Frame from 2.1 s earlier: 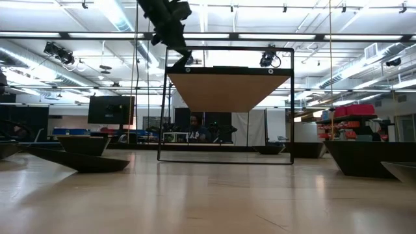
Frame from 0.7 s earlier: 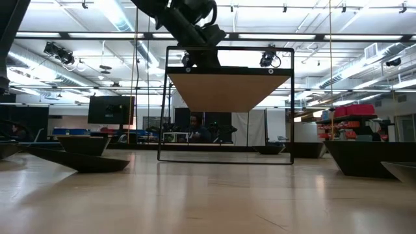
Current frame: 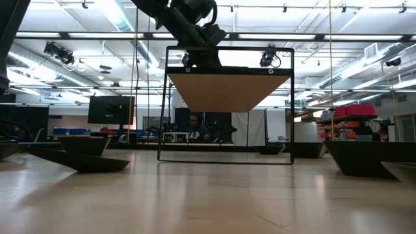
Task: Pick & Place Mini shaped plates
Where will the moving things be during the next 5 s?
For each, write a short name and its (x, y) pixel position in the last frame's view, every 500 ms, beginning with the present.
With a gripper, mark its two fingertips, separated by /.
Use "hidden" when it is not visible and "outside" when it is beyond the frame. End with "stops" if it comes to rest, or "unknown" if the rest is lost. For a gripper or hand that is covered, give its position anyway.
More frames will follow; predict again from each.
robot's left gripper: (223, 76)/(225, 75) (219, 80)/(220, 79) (219, 82)/(219, 82) (223, 94)/(223, 94) (221, 96)/(221, 96) (218, 98)/(218, 98) (218, 98)/(218, 98) (219, 74)/(219, 74) (195, 66)/(196, 64) (152, 66)/(156, 60) (114, 86)/(117, 78)

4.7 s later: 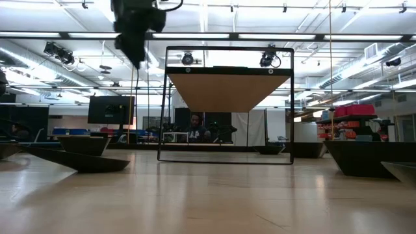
black square mini bowl: (83, 146) (83, 146) (83, 146) (83, 146) (83, 146) (83, 146) (84, 146) (88, 129) (95, 101) (112, 77) (145, 59)
robot's left gripper: (138, 70)/(142, 63) (97, 99)/(99, 93) (84, 127)/(84, 126) (83, 140)/(84, 140) (77, 149)/(77, 151) (78, 150)/(78, 150) (78, 150)/(78, 150) (79, 142)/(79, 142) (81, 106)/(81, 106) (111, 62)/(112, 62) (150, 45)/(150, 45)

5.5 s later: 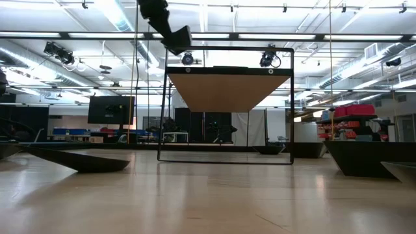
black square mini bowl: (177, 41) (196, 53) (213, 68) hidden hidden hidden hidden hidden hidden hidden hidden
robot's left gripper: (175, 43)/(175, 43) (197, 51)/(197, 51) (215, 73)/(215, 73) (217, 90)/(217, 90) (218, 95)/(218, 95) (216, 96)/(216, 96) (215, 96)/(215, 96) (216, 96)/(216, 97) (216, 96)/(217, 97) (216, 94)/(217, 96) (216, 67)/(217, 69)

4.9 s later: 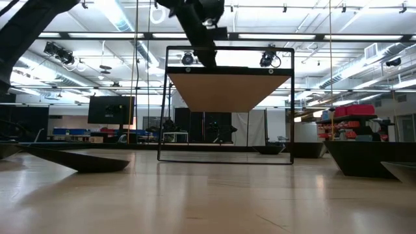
robot's left gripper: (217, 72)/(219, 75) (197, 53)/(198, 52) (164, 48)/(167, 44) (156, 54)/(162, 49) (123, 74)/(129, 71) (54, 96)/(64, 98) outside/(8, 133) outside outside outside outside

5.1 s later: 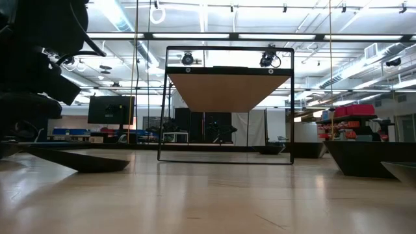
black teardrop mini plate: (2, 151) (13, 125) (55, 71) (126, 32) (175, 34) (200, 47) (215, 57) (215, 59) (217, 62) hidden hidden
robot's left gripper: outside (6, 136)/(6, 136) (71, 60)/(71, 60) (139, 21)/(139, 21) (189, 24)/(189, 24) (210, 41)/(210, 41) (224, 46)/(224, 46) (224, 53)/(224, 53) (225, 54)/(225, 54) (223, 55)/(227, 53) (223, 43)/(227, 41)

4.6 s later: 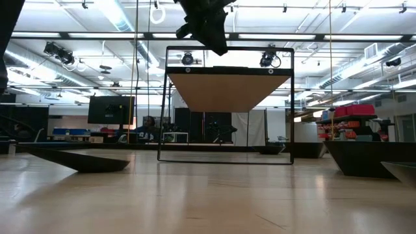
robot's left gripper: (223, 55)/(227, 53) (221, 36)/(224, 34) (179, 17)/(182, 14) (154, 8)/(159, 2) outside (124, 11)/(107, 2) (175, 1)/outside outside outside outside (136, 22)/(91, 30)

